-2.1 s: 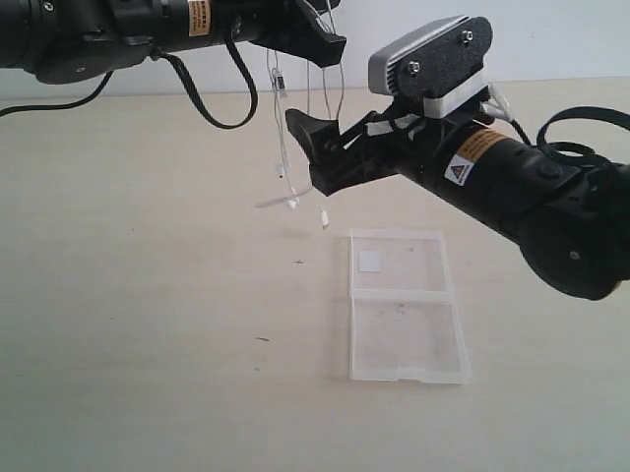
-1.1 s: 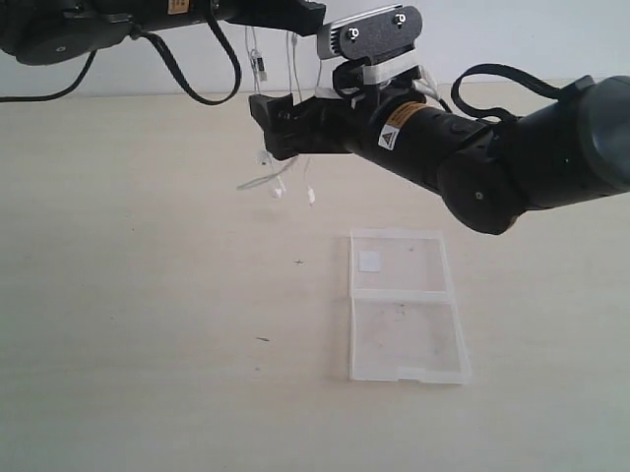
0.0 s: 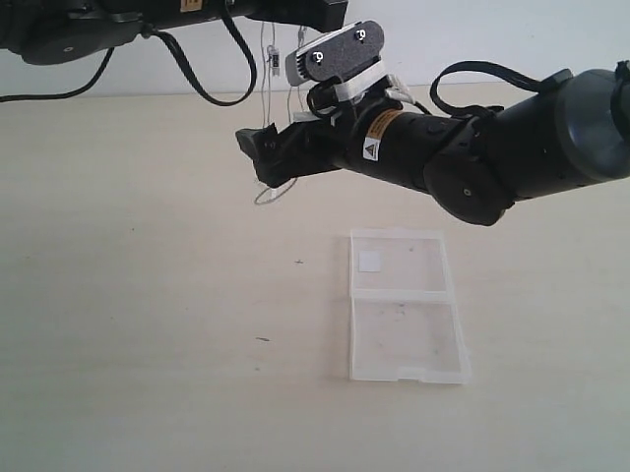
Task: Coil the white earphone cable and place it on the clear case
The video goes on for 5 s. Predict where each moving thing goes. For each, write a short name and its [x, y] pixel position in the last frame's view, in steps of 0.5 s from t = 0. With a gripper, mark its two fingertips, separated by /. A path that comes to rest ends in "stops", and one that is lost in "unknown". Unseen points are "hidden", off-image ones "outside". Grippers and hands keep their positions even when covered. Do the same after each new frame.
white earphone cable: [282, 100] [297, 106] [291, 105] [290, 104] [297, 105] [305, 108] [312, 110] [315, 114] [318, 120] [323, 127] [321, 125]
robot's left gripper: outside outside outside outside outside outside outside/[347, 22] [284, 5]/[338, 36] [275, 2]/[339, 41] [277, 3]/[340, 51] outside/[342, 56]
robot's right gripper: [241, 139]/[312, 103] [237, 125]/[311, 98] [236, 118]/[310, 88] [253, 103]/[310, 87] [280, 93]/[281, 93] [282, 100]/[283, 100] [292, 114]/[292, 114] [295, 126]/[296, 126] [299, 133]/[299, 133] [302, 141]/[302, 140] [310, 147]/[311, 147]

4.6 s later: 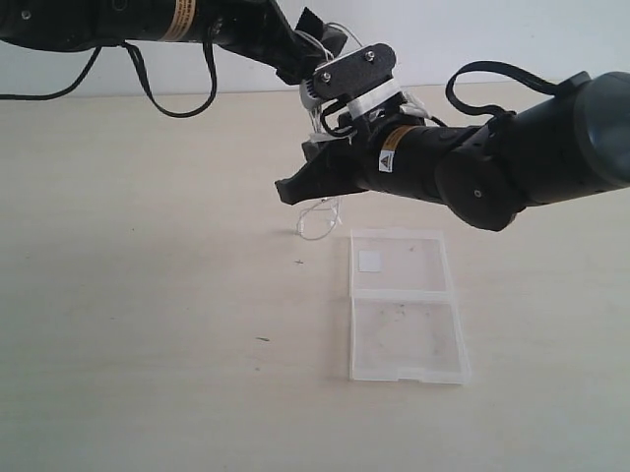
white earphone cable: [324, 129] [321, 124] [317, 119] [314, 114] [317, 109] [344, 109] [374, 95] [406, 98] [440, 128] [447, 149] [446, 164]
robot's left gripper: outside/[341, 53] outside/[343, 56] [258, 30]/[329, 81] [256, 17]/[329, 71] [257, 10]/[330, 66] [271, 11]/[341, 69] outside/[334, 51] outside outside outside outside
robot's right gripper: [305, 145]/[306, 145] [310, 146]/[311, 146] [303, 99]/[303, 99] [305, 98]/[305, 98] [321, 99]/[321, 99] [343, 94]/[344, 94] [383, 91]/[384, 91] [409, 98]/[409, 98] [463, 115]/[464, 115] [474, 157]/[475, 157] [443, 144]/[444, 143]

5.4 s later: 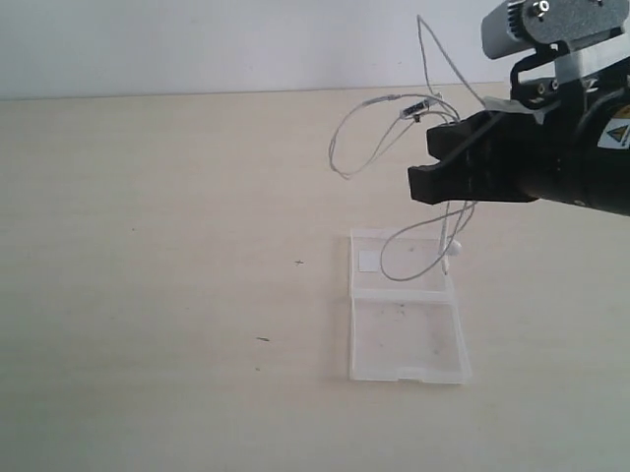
white earphone cable: [420, 155] [399, 196] [409, 247] [403, 273] [398, 274] [395, 285] [391, 296] [385, 301] [378, 308] [366, 319] [367, 320]
robot's right gripper: [430, 142]/[431, 141] [394, 173]/[395, 173] [420, 234]/[421, 234] [421, 268]/[422, 268] [409, 259]/[410, 258] [397, 277]/[413, 273] [378, 280]/[430, 266] [367, 254]/[435, 234] [387, 258]/[458, 235] [384, 291]/[452, 262] [377, 277]/[445, 246]

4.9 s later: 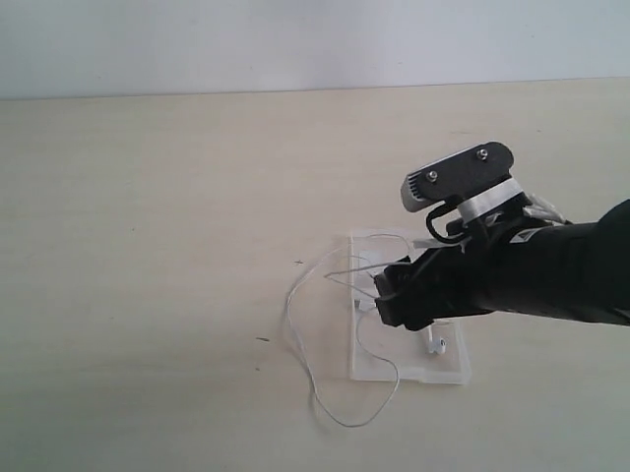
robot's left gripper: outside outside outside outside outside/[14, 234] outside/[32, 252] outside/[35, 257] outside/[34, 259] stops
robot's right gripper: [378, 289]/[445, 258] [375, 254]/[446, 223] [382, 273]/[452, 247] [383, 286]/[452, 258] [378, 274]/[436, 251] [414, 289]/[469, 266] [433, 308]/[486, 281] [423, 310]/[470, 284] [447, 339]/[493, 310] [461, 388]/[509, 354] [478, 387]/[526, 350]

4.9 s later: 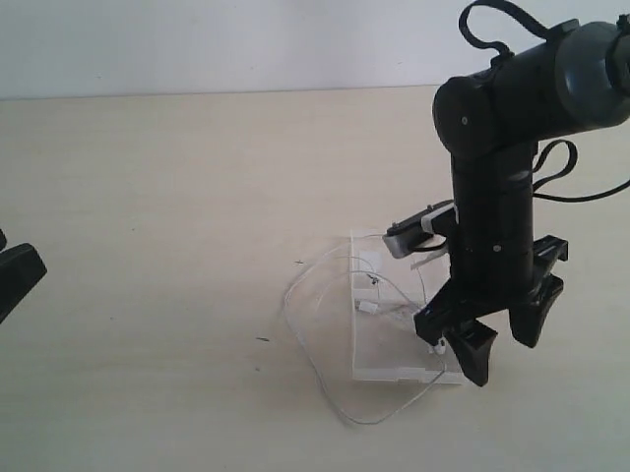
robot's left gripper: outside/[36, 263] outside/[36, 264] outside outside outside stops
robot's right gripper: [470, 378]/[520, 344] [500, 353]/[521, 335] [499, 243]/[500, 243] [599, 237]/[599, 237] [591, 262]/[592, 262] [590, 262]/[591, 262] [627, 241]/[627, 241] outside outside outside outside

